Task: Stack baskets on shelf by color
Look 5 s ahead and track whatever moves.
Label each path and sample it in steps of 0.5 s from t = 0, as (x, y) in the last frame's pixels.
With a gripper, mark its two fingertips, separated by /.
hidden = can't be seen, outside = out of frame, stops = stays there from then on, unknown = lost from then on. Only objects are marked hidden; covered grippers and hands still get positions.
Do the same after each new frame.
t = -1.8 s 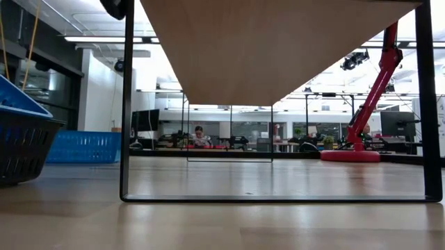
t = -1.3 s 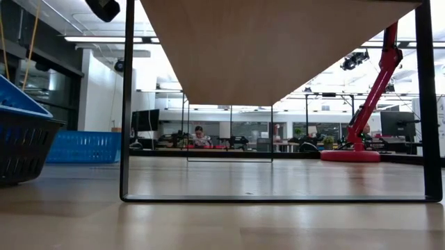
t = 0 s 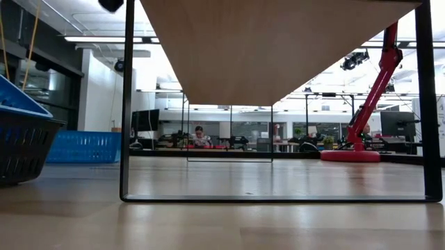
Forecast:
blue perforated basket: (81, 147) (81, 147) (81, 147) (81, 147) (81, 147) (81, 147) (81, 147) (83, 143) (102, 111) (144, 39) hidden
left gripper: outside outside outside (68, 100)/(86, 99) (57, 113)/(78, 115) (46, 126)/(70, 131) (54, 138)/(69, 140) (61, 137)/(66, 137) (73, 100)/(77, 100) (127, 42)/(131, 39) (174, 56)/(178, 54)

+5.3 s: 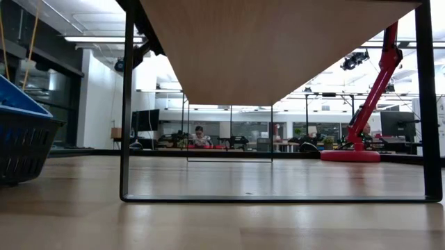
left gripper: (182, 61)/(186, 59) (186, 68)/(190, 66) (183, 72)/(198, 67) (172, 60)/(190, 50) outside outside outside outside outside outside outside

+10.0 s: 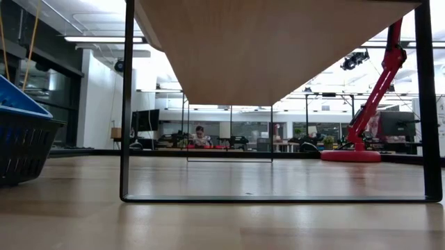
blue perforated basket: (10, 115) (10, 115) (10, 115) (10, 115) (10, 115) (10, 115) (10, 115) (16, 57) (70, 9) hidden hidden

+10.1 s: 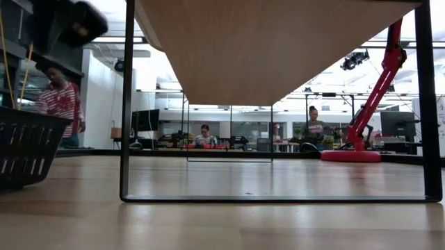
left gripper: (10, 45)/(42, 56) (0, 131)/(21, 135) (1, 147)/(8, 149) outside outside outside outside outside outside outside outside

